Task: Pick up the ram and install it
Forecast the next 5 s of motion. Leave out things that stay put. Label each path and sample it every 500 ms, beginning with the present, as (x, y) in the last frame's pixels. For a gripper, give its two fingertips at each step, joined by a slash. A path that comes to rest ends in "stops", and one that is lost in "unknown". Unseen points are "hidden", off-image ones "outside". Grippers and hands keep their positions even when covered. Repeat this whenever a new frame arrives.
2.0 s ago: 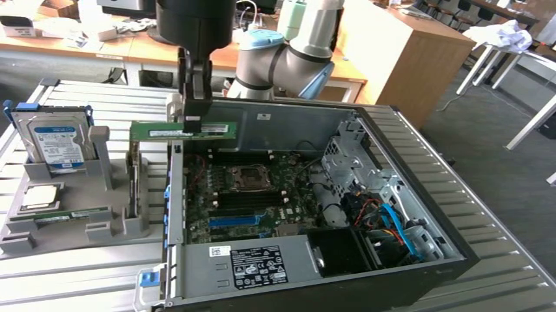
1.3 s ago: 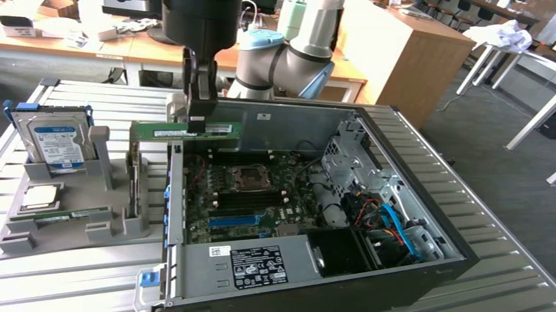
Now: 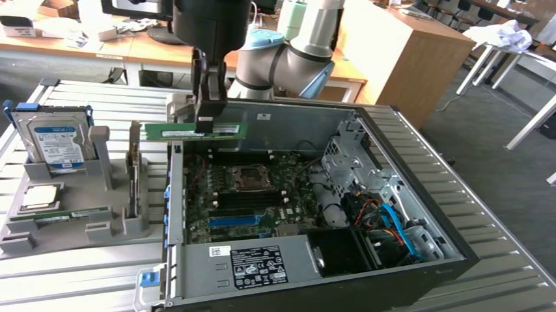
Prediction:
green RAM stick: (195, 131) (198, 132) (202, 132) (205, 132) (209, 132) (213, 132) (219, 132) (224, 132) (229, 133) (235, 133) (241, 133)
gripper: (203, 130)/(204, 131) (206, 130)/(206, 131) (209, 130)/(209, 131) (212, 130)/(212, 131) (215, 130)/(215, 132) (219, 130)/(220, 132) (225, 130)/(225, 132) (230, 131)/(231, 132) (236, 131)/(236, 132) (242, 131)/(243, 132) (248, 131)/(248, 133)

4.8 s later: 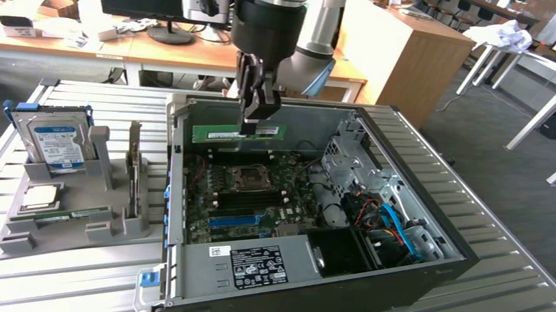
green RAM stick: (239, 133) (243, 133) (247, 134) (251, 134) (255, 134) (259, 134) (262, 134) (265, 134) (269, 134) (272, 134) (276, 134)
gripper: (246, 131)/(246, 133) (251, 131)/(251, 133) (255, 132)/(256, 133) (259, 132)/(260, 133) (263, 132)/(263, 133) (266, 132)/(267, 133) (270, 132)/(271, 133) (273, 132)/(274, 134) (277, 132)/(278, 133) (281, 132)/(281, 133) (284, 132)/(285, 133)

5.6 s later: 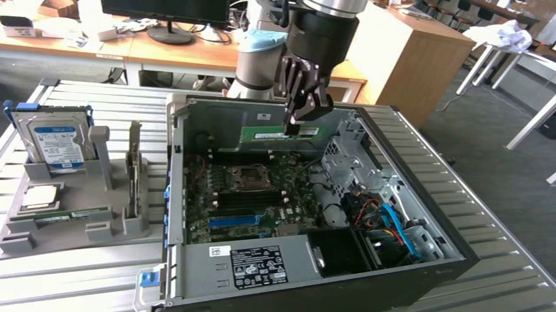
green RAM stick: (281, 133) (284, 133) (287, 133) (291, 133) (294, 132) (296, 130) (298, 128) (300, 126) stops
gripper: (289, 132)/(290, 133) (292, 132)/(293, 133) (295, 132)/(296, 133) (299, 131)/(299, 133) (302, 131)/(303, 132) (304, 128)/(304, 129) (306, 125)/(306, 127) (308, 123)/(309, 124) stops

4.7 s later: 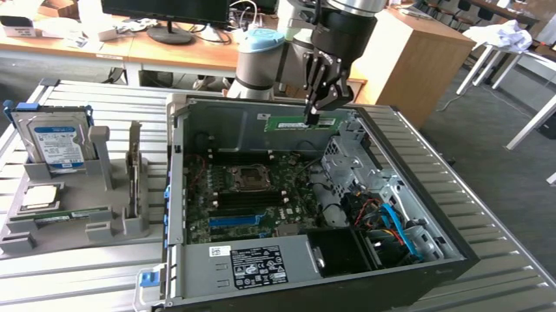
green RAM stick: (302, 124) (301, 124) (299, 124) (298, 124) (297, 125) (295, 125) (293, 126) stops
gripper: (309, 122)/(310, 123) (308, 122)/(308, 123) (306, 122)/(307, 123) (305, 123)/(305, 124) (304, 123)/(304, 124) (303, 124)/(303, 125) (301, 124)/(302, 125) stops

